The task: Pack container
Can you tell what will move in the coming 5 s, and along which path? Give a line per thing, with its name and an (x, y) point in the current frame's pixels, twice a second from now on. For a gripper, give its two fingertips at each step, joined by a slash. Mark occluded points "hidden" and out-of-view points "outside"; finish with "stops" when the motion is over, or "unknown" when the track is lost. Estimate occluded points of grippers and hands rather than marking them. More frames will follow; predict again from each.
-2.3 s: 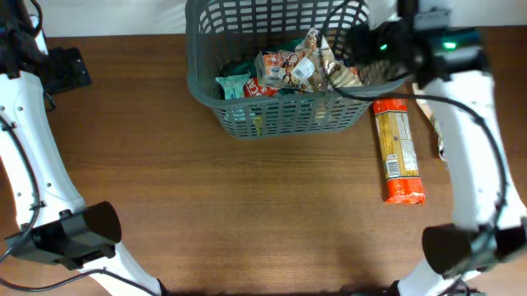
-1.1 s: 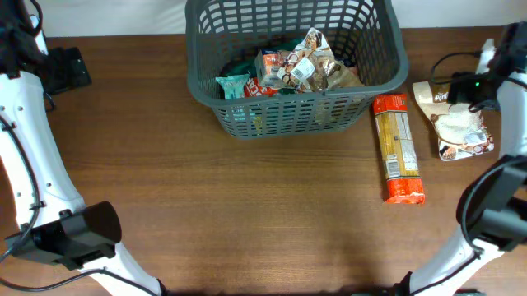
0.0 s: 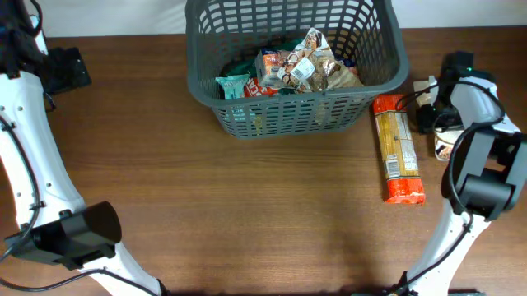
beige and brown food pouch: (454, 122) (454, 121) (456, 121) (464, 101) (481, 41) (381, 14) (258, 28) (226, 58) (237, 75) stops
robot's right gripper: (424, 132)/(455, 128) (427, 129)/(456, 126) (451, 130)/(454, 130) (447, 132)/(447, 132) (483, 33)/(483, 33) (359, 11)/(359, 11) (263, 34)/(263, 34) (244, 51)/(250, 43) (299, 28)/(314, 17) (438, 42)/(465, 36) (423, 142)/(461, 139)

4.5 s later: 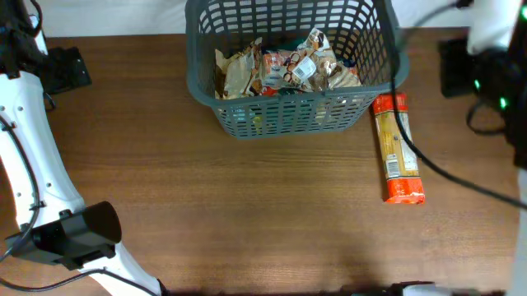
spaghetti pack with orange ends: (399, 149) (399, 149) (399, 149) (399, 149) (399, 147) (414, 128) (446, 72) (370, 37) (303, 40) (285, 49) (286, 74)
robot's right gripper: (442, 48)/(469, 43) (419, 144)/(458, 140) (396, 151)/(432, 152) (384, 160)/(416, 161) (392, 162)/(404, 162) (398, 153)/(404, 155) (447, 78)/(453, 80) (353, 30)/(360, 25) (312, 34)/(314, 27) (301, 56)/(304, 44) (302, 47)/(314, 24)

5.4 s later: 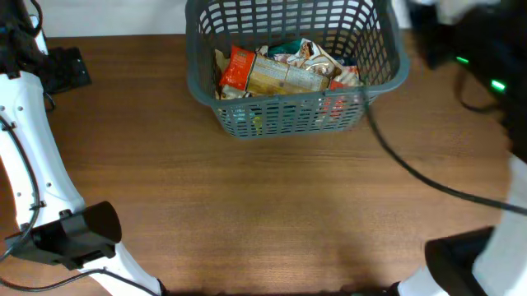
spaghetti pack with orange ends: (285, 81) (285, 100) (285, 108) stops
robot's left gripper: (27, 92)/(79, 77) (27, 92)/(79, 77) (27, 92)/(79, 77) (27, 92)/(79, 77) (27, 92)/(79, 77) (27, 92)/(79, 77) (27, 92)/(79, 77) (27, 92)/(79, 77) (27, 92)/(79, 77) (28, 90)/(81, 75) (43, 107)/(106, 95)
robot's right gripper: (412, 4)/outside (458, 37)/(525, 36) (457, 36)/(524, 36) (466, 47)/outside outside (443, 177)/(513, 177) (378, 198)/(422, 196) (374, 202)/(417, 200) stops

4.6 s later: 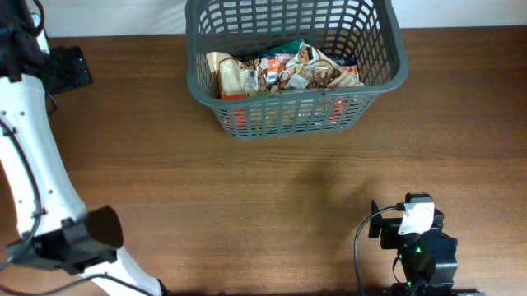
robot's left gripper: (27, 89)/(81, 74) (62, 104)/(124, 95) (107, 116)/(165, 113) (123, 169)/(172, 164) (117, 179)/(165, 171) (126, 187)/(171, 179) stops
robot's right gripper: (374, 202)/(417, 200) (374, 201)/(417, 199) (374, 201)/(417, 199) (374, 201)/(417, 199) (374, 201)/(417, 199) (374, 201)/(417, 199) (374, 201)/(417, 199) (375, 198)/(419, 196) (377, 196)/(420, 195) (388, 178)/(435, 180) (388, 178)/(435, 180)

